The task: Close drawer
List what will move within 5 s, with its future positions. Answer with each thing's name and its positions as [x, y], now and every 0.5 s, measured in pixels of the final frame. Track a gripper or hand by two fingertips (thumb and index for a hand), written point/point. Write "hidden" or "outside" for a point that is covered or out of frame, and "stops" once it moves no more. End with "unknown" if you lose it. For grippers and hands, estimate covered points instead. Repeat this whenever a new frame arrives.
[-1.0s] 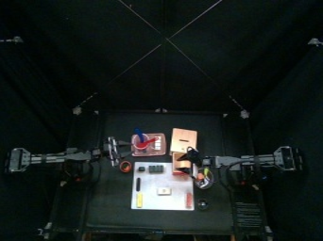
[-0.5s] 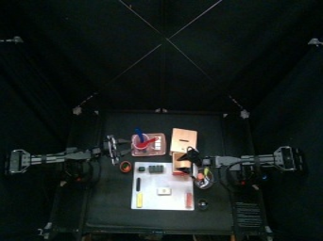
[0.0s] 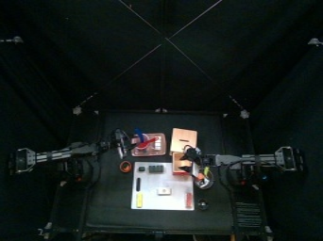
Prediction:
wooden drawer with red front: [182, 164] [182, 164] [182, 164] [182, 164] [182, 164] [182, 164] [182, 163] [183, 162] [183, 159] [183, 154] [183, 149]
hand on the left: outside [121, 239]/[124, 236] [132, 234]/[138, 225] [139, 227]/[148, 216] [139, 223]/[149, 212] [140, 224]/[150, 212] [139, 225]/[149, 215] [138, 227]/[147, 217] stops
robot's left gripper: [139, 135]/[142, 145] [158, 123]/[161, 133] [182, 121]/[182, 131] [183, 117]/[183, 127] [184, 117]/[184, 126] [185, 118]/[184, 127] [182, 121]/[182, 130] [180, 123]/[179, 132] stops
robot's right gripper: [180, 168]/[182, 158] [184, 175]/[185, 166] [187, 180]/[188, 177] [188, 185]/[188, 184] [185, 189]/[185, 188] [182, 190]/[183, 189] [180, 189]/[180, 188] [178, 182]/[178, 181] [178, 178]/[178, 177] [177, 171]/[177, 170] [178, 159]/[178, 158]

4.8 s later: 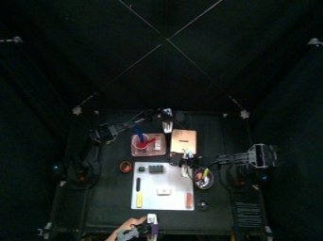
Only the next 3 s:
hand on the left: [138, 227]/[147, 217] [137, 226]/[146, 217] [134, 225]/[143, 215] [128, 237]/[137, 228] outside outside outside
robot's left gripper: [179, 123]/[179, 132] [179, 123]/[178, 132] [179, 119]/[179, 128] [173, 120]/[173, 129] [162, 132]/[163, 142] [150, 151]/[149, 162] [141, 159]/[140, 170]

